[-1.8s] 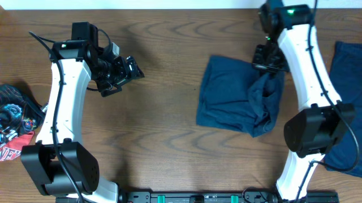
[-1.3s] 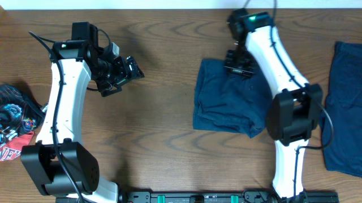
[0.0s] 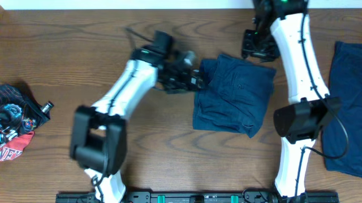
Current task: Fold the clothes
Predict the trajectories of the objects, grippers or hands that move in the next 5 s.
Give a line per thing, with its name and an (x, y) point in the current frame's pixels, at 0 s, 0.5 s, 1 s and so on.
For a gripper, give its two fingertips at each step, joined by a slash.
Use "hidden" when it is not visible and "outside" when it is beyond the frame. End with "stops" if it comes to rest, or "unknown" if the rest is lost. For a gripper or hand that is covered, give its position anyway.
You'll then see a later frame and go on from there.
navy blue shorts: (233, 95) (233, 95) (231, 94) (217, 92) (211, 91) (206, 92) (201, 94) (196, 97) stops
robot's left gripper: (194, 87)/(212, 88) (223, 91)/(225, 91) (219, 87)/(219, 87) (207, 81)/(208, 81) (195, 81)/(196, 81) (193, 83)/(194, 83) (185, 90)/(185, 90) (175, 102)/(176, 102) (165, 102)/(177, 97) (142, 76)/(161, 66) (155, 86)/(171, 80)
robot's right gripper: (247, 57)/(263, 60) (259, 53)/(274, 56) (260, 52)/(274, 55) (260, 52)/(273, 55) (263, 64)/(263, 64) (232, 88)/(232, 88) (228, 103)/(228, 103) (222, 105)/(222, 105) stops

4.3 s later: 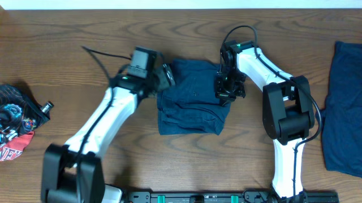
navy blue shorts: (193, 97) (193, 97) (193, 97) (193, 97) (195, 97) (196, 92) (159, 60) (65, 58) (18, 96) (9, 117) (9, 121)
robot's left gripper: (154, 80)/(174, 73) (147, 84)/(165, 76) (164, 84)/(178, 79) (170, 86)/(182, 82) (182, 88)/(189, 87) (186, 83)/(187, 83) (152, 49)/(152, 48) (47, 46)/(47, 45) outside outside outside
robot's right gripper: (221, 105)/(221, 105) (221, 105)/(221, 105) (221, 106)/(221, 106) (221, 106)/(221, 106) (222, 106)/(222, 106) (222, 101)/(222, 101) (219, 65)/(219, 65) (216, 70)/(216, 70) (209, 74)/(209, 74) (202, 79)/(202, 79) (194, 83)/(194, 83)

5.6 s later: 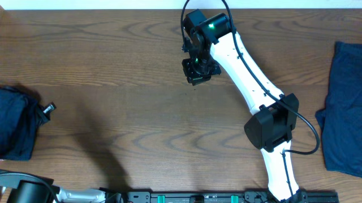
navy blue shorts: (9, 123) (11, 122) (14, 129) stops
robot's left gripper: outside outside (7, 184)/outside outside outside outside (61, 69)/(75, 54) (109, 78)/(133, 74) (114, 83)/(144, 88) (102, 126)/(136, 135) (102, 141)/(135, 150)
robot's right gripper: (194, 84)/(194, 84) (194, 84)/(194, 84) (192, 83)/(194, 83) (187, 83)/(198, 81) (179, 84)/(205, 78) (184, 81)/(210, 75) (260, 58)/(287, 65) (297, 52)/(325, 61) (324, 35)/(357, 44) (332, 50)/outside (328, 60)/outside

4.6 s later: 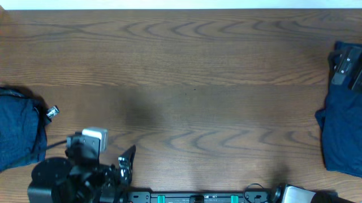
robot's left gripper: (101, 133)/(135, 142) (102, 141)/(135, 150) (102, 141)/(135, 149) (78, 108)/(118, 114) (57, 104)/(101, 104) (80, 109)/(116, 108) (96, 112)/(127, 112) stops

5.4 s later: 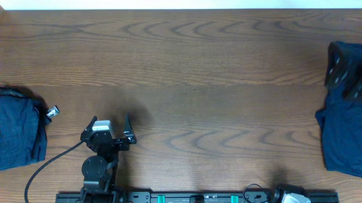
robot's right gripper: (330, 45)/outside (286, 100)/(326, 97) (263, 113)/(296, 106) (256, 118)/(286, 111) (252, 120)/(281, 112) (260, 117)/(291, 113) stops

